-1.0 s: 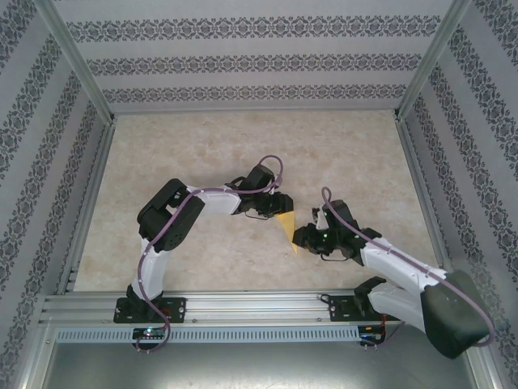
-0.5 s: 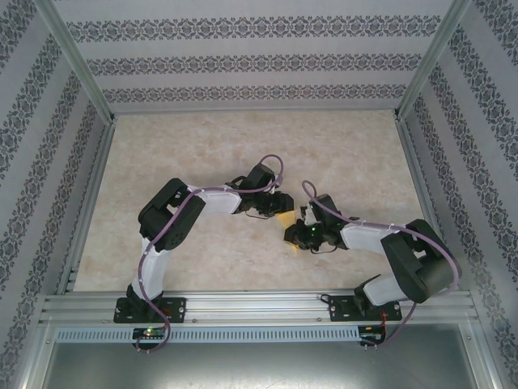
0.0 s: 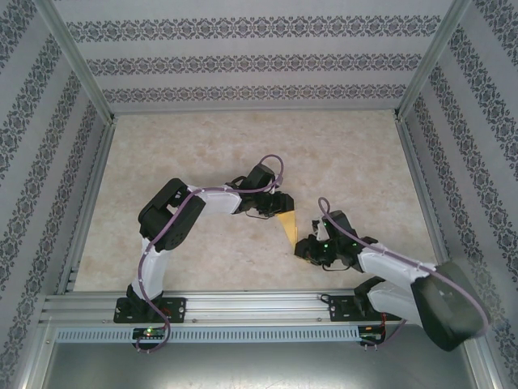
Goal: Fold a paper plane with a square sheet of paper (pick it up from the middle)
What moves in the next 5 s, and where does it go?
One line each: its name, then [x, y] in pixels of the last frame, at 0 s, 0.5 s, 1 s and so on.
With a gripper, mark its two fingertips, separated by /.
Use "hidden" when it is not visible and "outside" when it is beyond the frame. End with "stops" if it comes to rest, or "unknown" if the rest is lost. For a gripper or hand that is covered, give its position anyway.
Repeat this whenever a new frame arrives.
robot's left gripper: [285, 212]/[293, 210] [285, 212]/[293, 209] [285, 212]/[293, 209] [285, 212]/[293, 209] [285, 212]/[293, 209] [285, 212]/[293, 209] [282, 208]/[290, 205] [270, 195]/[280, 193] [255, 191]/[267, 189] [265, 205]/[280, 205] [268, 206]/[285, 206]
robot's right gripper: [294, 254]/[297, 255] [289, 235]/[292, 237] [280, 234]/[283, 235] [285, 243]/[288, 245] [293, 248]/[297, 251] [282, 241]/[284, 242] [284, 243]/[284, 243] [284, 244]/[284, 244] [285, 225]/[290, 227] [312, 220]/[322, 227] [308, 225]/[318, 232]

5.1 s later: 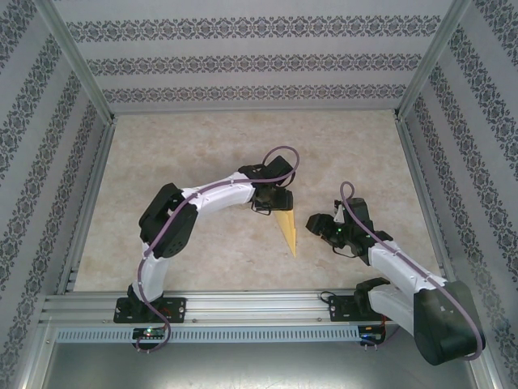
yellow folded paper plane: [286, 220] [283, 221] [280, 223] [280, 223] [280, 222] [274, 212] [264, 201] stops
robot's left gripper: [270, 207]/[286, 207] [264, 217]/[271, 217] [264, 216]/[270, 216] [263, 217]/[269, 216] [264, 216]/[269, 216] [247, 208]/[256, 207] [206, 204]/[215, 201] [197, 202]/[207, 198] [132, 189]/[161, 175] [137, 190]/[166, 186] [148, 187]/[176, 185]
robot's right gripper: [308, 225]/[318, 231] [290, 225]/[300, 229] [284, 228]/[294, 232] [279, 231]/[289, 233] [281, 234]/[287, 235] [278, 221]/[278, 221] [266, 213]/[267, 212] [263, 206]/[273, 205] [337, 161]/[366, 166] [330, 179]/[357, 177] [338, 174]/[366, 176]

